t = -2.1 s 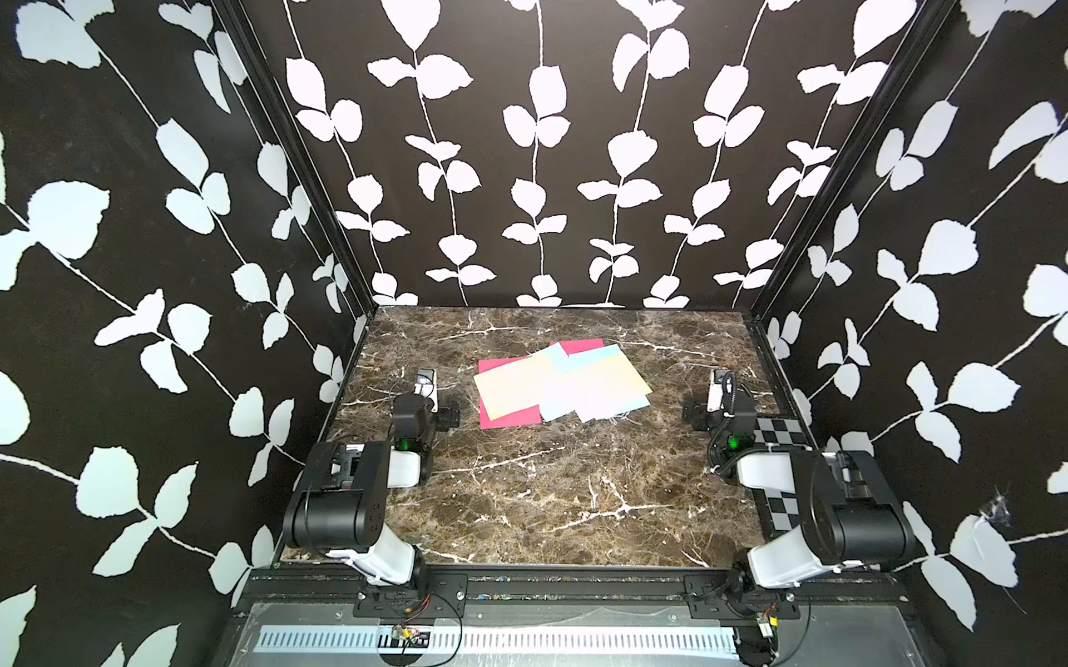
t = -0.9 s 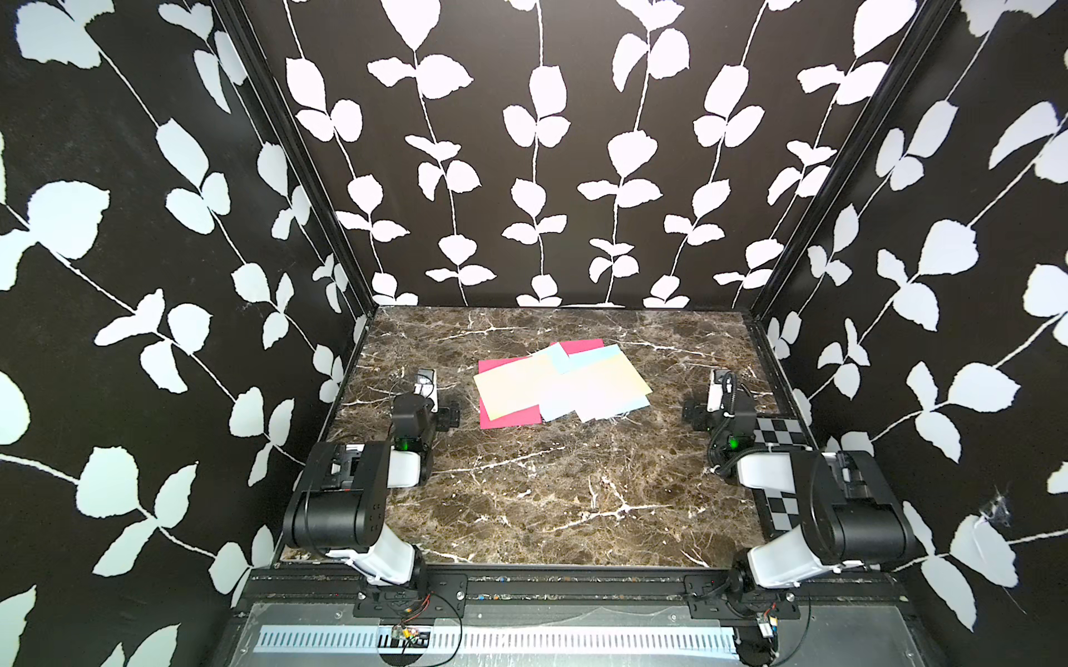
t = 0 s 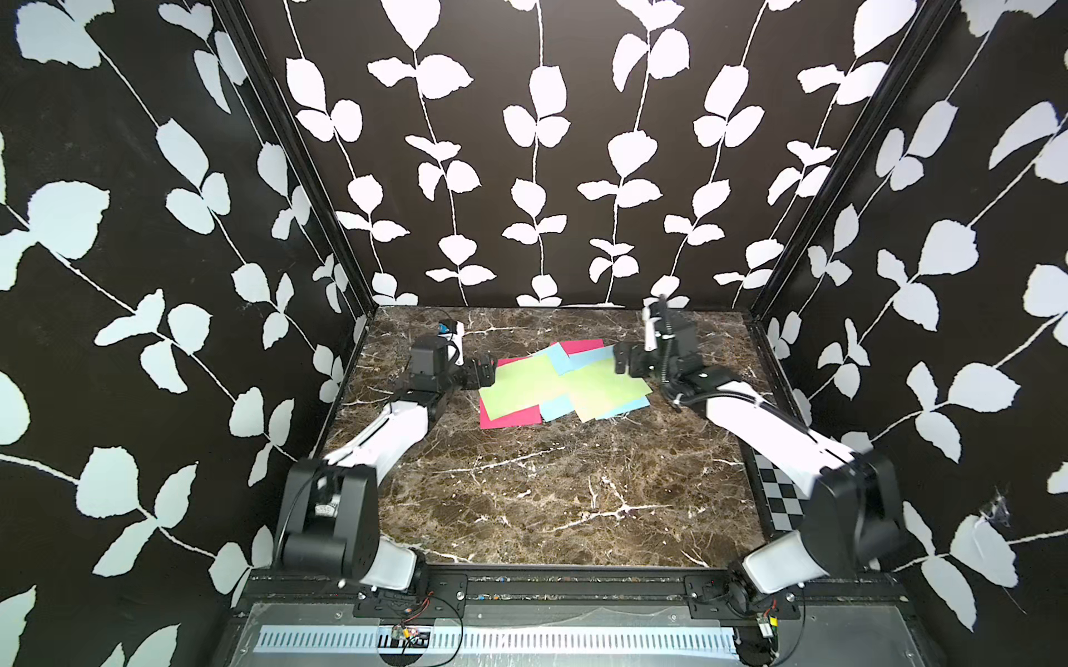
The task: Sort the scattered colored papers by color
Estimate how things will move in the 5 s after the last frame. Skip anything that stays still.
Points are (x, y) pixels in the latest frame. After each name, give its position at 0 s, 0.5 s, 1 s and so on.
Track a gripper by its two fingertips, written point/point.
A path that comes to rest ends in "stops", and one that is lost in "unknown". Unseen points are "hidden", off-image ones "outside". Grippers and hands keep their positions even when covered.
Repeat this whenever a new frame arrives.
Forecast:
robot's left gripper: (462, 362)/(496, 360) (491, 355)/(516, 348) (497, 361)/(521, 354) stops
robot's right gripper: (613, 349)/(653, 348) (534, 370)/(562, 384) (513, 371)/(534, 392) (505, 381)/(523, 404) (500, 384)/(516, 408) (494, 387)/(509, 411) (496, 395)/(511, 418) (502, 388)/(515, 412) (512, 378)/(524, 402) (519, 378)/(527, 397) (524, 380)/(528, 392)

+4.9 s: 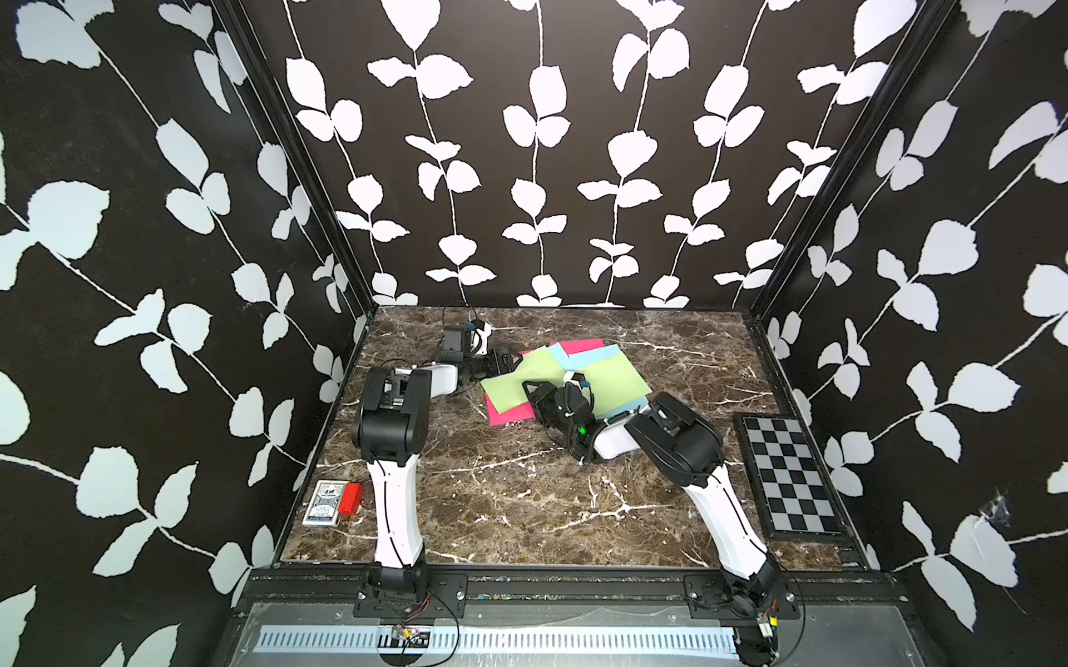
light green paper sheet: (522, 379) (524, 377) (517, 374) (502, 379) (469, 402) (452, 467) (451, 485) stops
robot's left gripper: (498, 367)/(522, 359) (498, 367)/(523, 359) (497, 364)/(522, 355) (470, 306)/(500, 303) (443, 313)/(480, 310) (444, 333)/(480, 328) (445, 341)/(480, 335) (446, 348)/(481, 343) (448, 352)/(482, 346) (449, 353)/(483, 347) (488, 344)/(513, 340)
robot's right gripper: (525, 382)/(530, 394) (527, 383)/(527, 385) (519, 379)/(520, 380) (505, 380)/(506, 381) (475, 406)/(476, 407) (466, 470)/(467, 470) (469, 489)/(470, 490) (468, 491)/(469, 492) (461, 484)/(473, 490) (480, 485)/(495, 490) (562, 418)/(580, 421)

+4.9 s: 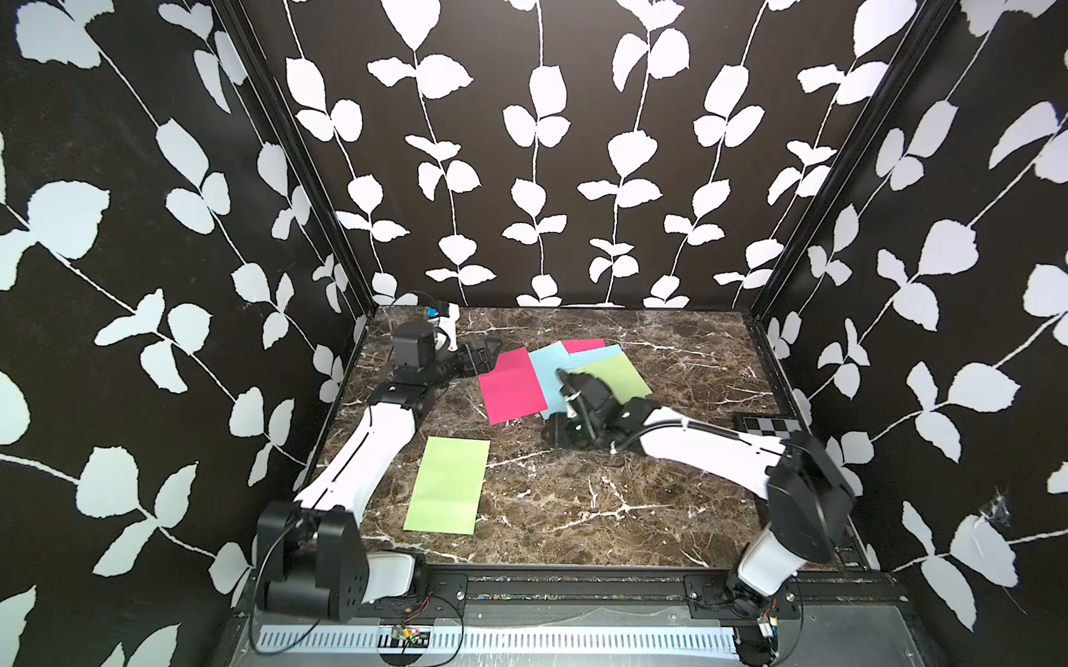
robot's left gripper: (472, 348)/(502, 343) (546, 334)/(564, 331) (578, 361)/(595, 358) (576, 365)/(594, 361) (565, 363)/(586, 359) (557, 370)/(578, 365) (556, 376)/(578, 370) (557, 379)/(579, 371) (557, 385)/(579, 376) (563, 384)/(582, 374) (566, 382)/(584, 371)
robot's right gripper: (544, 434)/(562, 436) (597, 409)/(615, 415) (618, 422)/(635, 430) (619, 426)/(636, 434) (617, 428)/(633, 437) (615, 429)/(631, 438) (615, 431)/(631, 440) stops

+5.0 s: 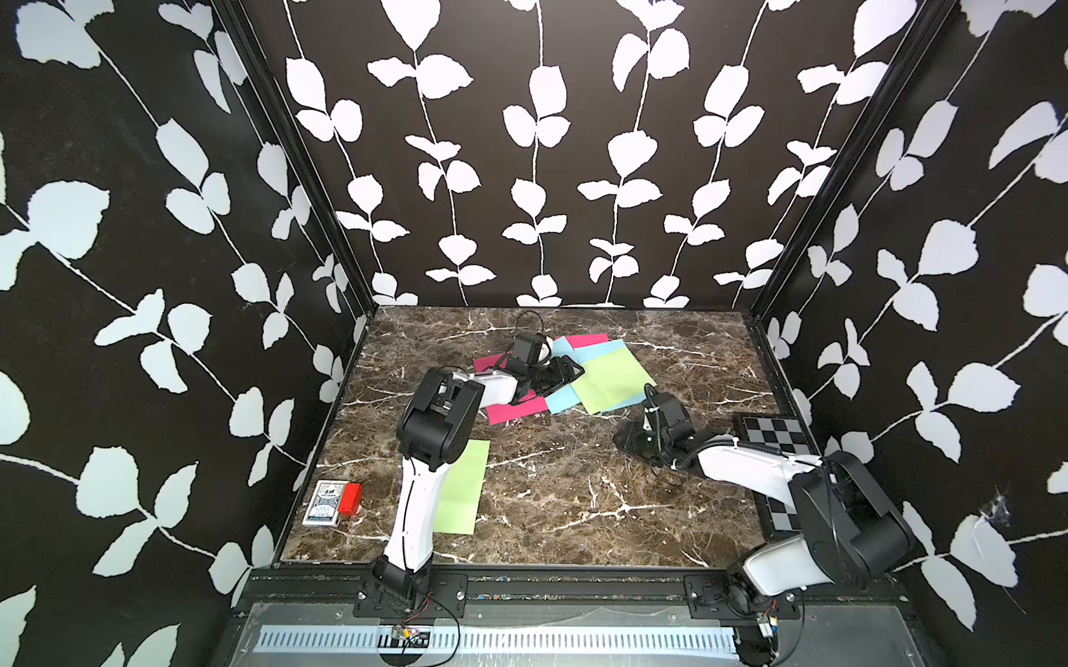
light green paper sheet: (609, 380) (611, 380) (612, 379) (614, 379) (617, 379) (619, 379) (612, 357) (605, 350) (592, 348) (580, 340) (576, 336)
robot's left gripper: (566, 382)/(584, 371) (568, 380)/(586, 369) (572, 376)/(588, 366) (576, 375)/(588, 367) (583, 372)/(585, 371) (586, 372)/(587, 372) (592, 339)/(593, 338) (588, 340)/(589, 340) (581, 337)/(581, 337) (573, 323)/(573, 322) (570, 326)/(570, 325)
robot's right gripper: (614, 438)/(631, 447) (614, 438)/(630, 446) (613, 439)/(629, 447) (612, 439)/(628, 448) (611, 439)/(626, 447) (613, 436)/(629, 445) (623, 416)/(638, 433) (619, 396)/(626, 416) (607, 366)/(609, 384) (597, 365)/(598, 383) (587, 352)/(587, 370)

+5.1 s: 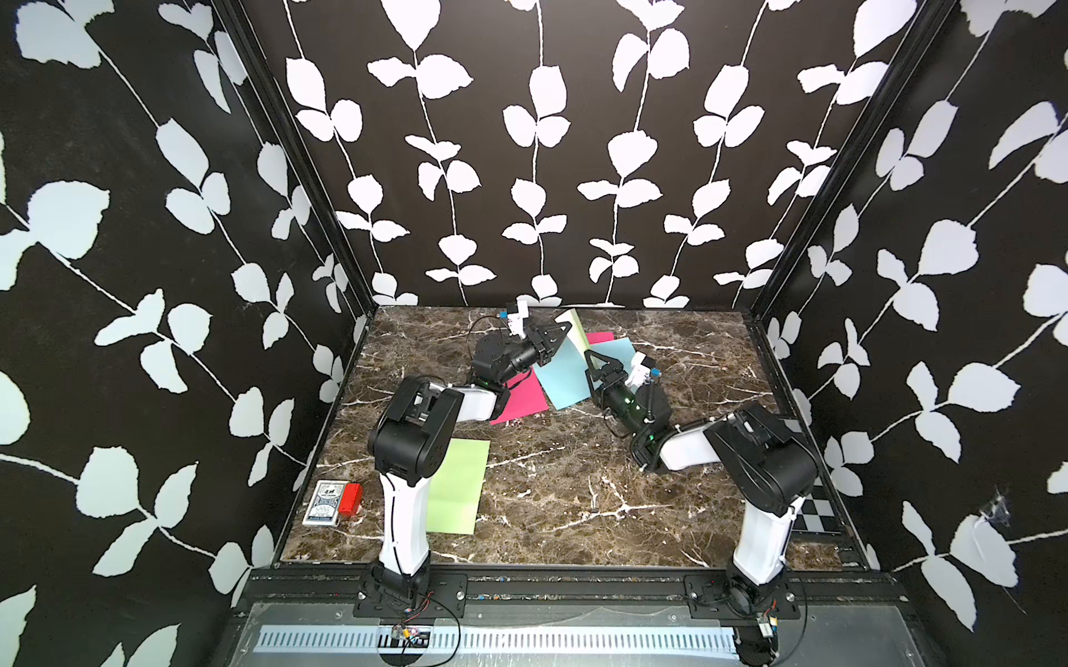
light green paper sheet: (576, 335) (591, 345) (571, 359) (571, 362) (576, 362) (577, 362) (572, 368) (563, 387) (566, 401) stops
robot's left gripper: (569, 325)/(570, 324) (556, 352)/(556, 351) (552, 349)/(552, 349) (549, 357)/(549, 357) (549, 358)/(549, 357) (549, 358)/(549, 357) (544, 358)/(550, 348) (544, 365)/(547, 359) (545, 372)/(546, 366) (547, 381)/(550, 377) (548, 385)/(549, 384)
robot's right gripper: (587, 352)/(587, 370) (591, 346)/(591, 364) (590, 347)/(590, 363) (593, 347)/(593, 360) (596, 352)/(596, 358) (595, 357)/(595, 358) (587, 361)/(587, 362) (576, 380)/(576, 381) (579, 402)/(580, 403) stops

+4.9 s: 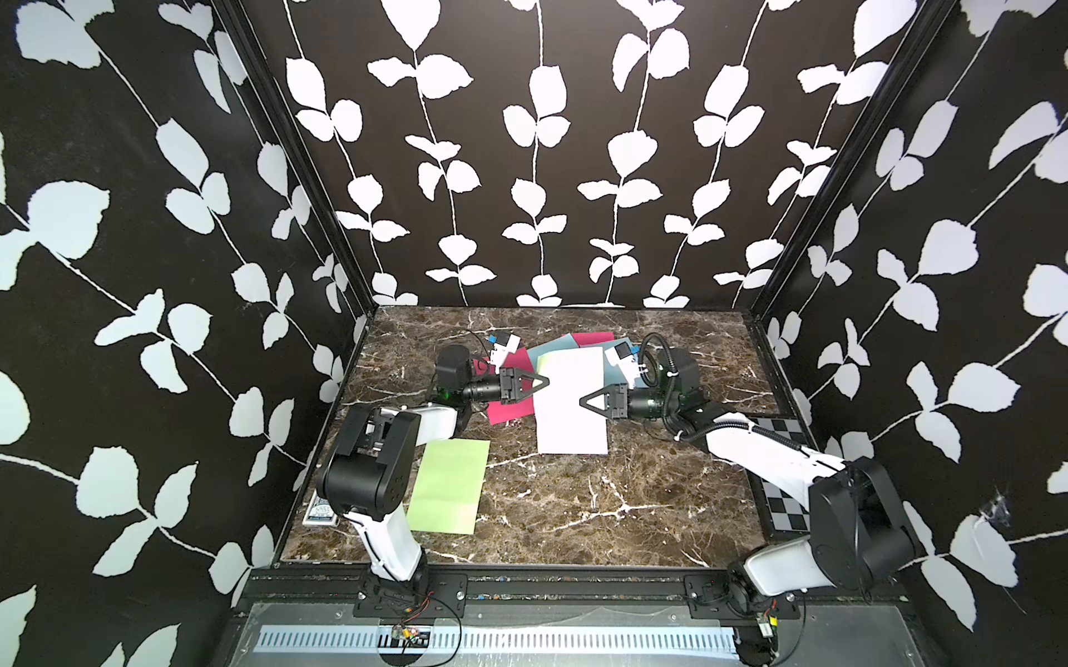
light green paper sheet: (571, 400) (569, 402) (568, 403) (567, 404) (569, 398) (572, 401) (528, 417) (475, 433) (446, 442) (443, 463) (446, 478)
robot's left gripper: (548, 385)/(549, 384) (548, 385)/(548, 384) (547, 386)/(547, 386) (547, 385)/(547, 385) (548, 378)/(548, 378) (543, 376)/(547, 374) (490, 350)/(507, 347) (449, 360)/(483, 356) (438, 376)/(477, 371) stops
robot's right gripper: (580, 402)/(581, 402) (582, 402)/(585, 403) (589, 396)/(590, 397) (587, 395)/(589, 396) (586, 396)/(587, 396) (586, 396)/(586, 397) (558, 409)/(558, 409) (477, 429)/(478, 429) (457, 436)/(458, 437) (454, 457)/(455, 458) (463, 474)/(464, 475)

